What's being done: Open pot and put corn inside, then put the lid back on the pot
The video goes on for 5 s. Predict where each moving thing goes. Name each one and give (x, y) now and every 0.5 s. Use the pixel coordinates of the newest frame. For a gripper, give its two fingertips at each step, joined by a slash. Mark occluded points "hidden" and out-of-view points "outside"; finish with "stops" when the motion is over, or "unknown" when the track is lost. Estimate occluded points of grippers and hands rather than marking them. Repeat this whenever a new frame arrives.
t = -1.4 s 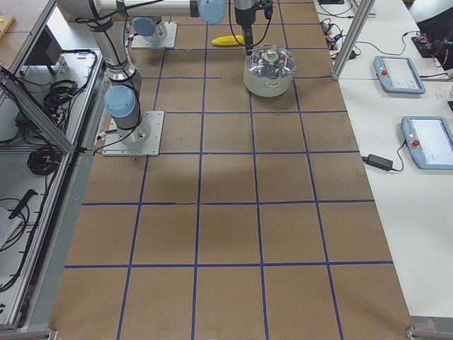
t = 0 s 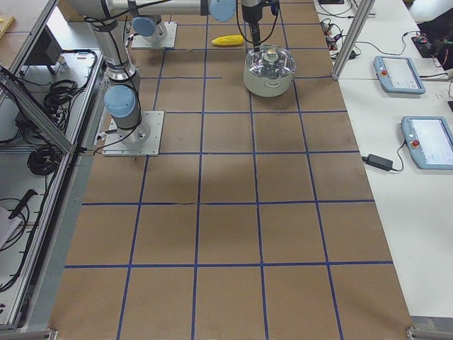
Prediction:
robot's right gripper: (255, 38)/(258, 51) (267, 36)/(271, 48) (268, 40)/(272, 52) (266, 43)/(270, 55) (265, 43)/(269, 55) (266, 46)/(270, 58) (266, 48)/(270, 60) (269, 48)/(273, 59) stops

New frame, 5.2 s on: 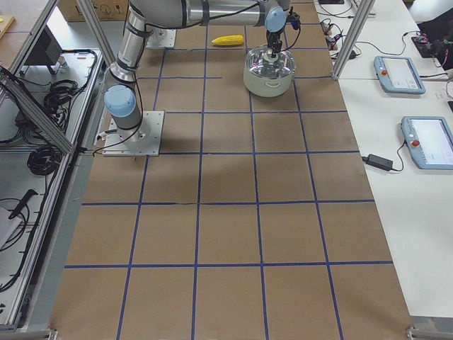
glass pot lid: (270, 61) (270, 61) (270, 61) (272, 60) (278, 62) (285, 65) (288, 67) stops
yellow corn cob: (228, 40) (228, 40) (228, 40) (228, 40) (228, 40) (228, 40) (228, 40) (228, 40) (228, 40) (233, 39) (248, 33)
robot's left gripper: outside outside outside outside outside outside/(238, 7) (240, 15)/(239, 24) (235, 28)/(235, 37) (234, 37)/(234, 45) (234, 39)/(234, 43) (248, 31)/(248, 34)
robot's right gripper: (269, 48)/(273, 58) (268, 50)/(271, 58) (268, 51)/(270, 57) (272, 49)/(275, 55) (280, 45)/(283, 52) (287, 51)/(289, 59) stops

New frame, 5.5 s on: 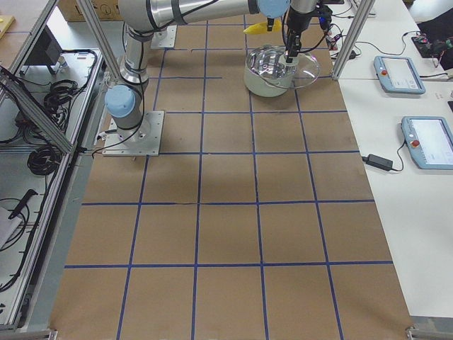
glass pot lid: (289, 67) (289, 68) (289, 68) (289, 68) (287, 63) (285, 57) (282, 55) (279, 54) (277, 55) (276, 56) (275, 58)
yellow corn cob: (263, 28) (265, 43) (267, 59) (269, 72) stops
robot's left gripper: (266, 27)/(266, 30) (277, 36)/(277, 39) (279, 47)/(279, 50) (278, 48)/(277, 57) (278, 32)/(278, 41) (259, 1)/(259, 9) outside outside outside outside outside
robot's right gripper: (288, 53)/(289, 62) (288, 54)/(289, 62) (288, 54)/(289, 63) (288, 55)/(289, 63) (287, 51)/(289, 59) (284, 45)/(287, 51) (283, 43)/(285, 50) (279, 42)/(281, 49) (276, 45)/(279, 51) (273, 49)/(275, 55) (273, 49)/(276, 56)

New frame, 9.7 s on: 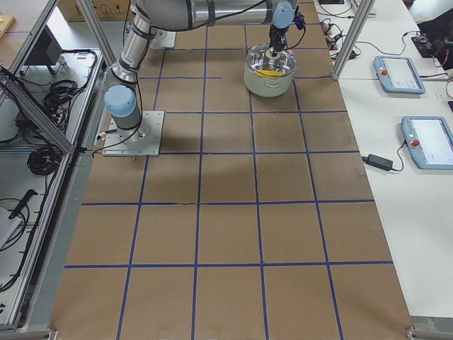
robot's right gripper: (270, 50)/(273, 56) (270, 51)/(273, 57) (270, 51)/(273, 57) (269, 50)/(271, 57) (269, 51)/(271, 57) (269, 49)/(273, 57) (277, 44)/(282, 55) (282, 38)/(287, 49) (268, 37)/(272, 50) (251, 34)/(254, 50) (252, 40)/(255, 53)

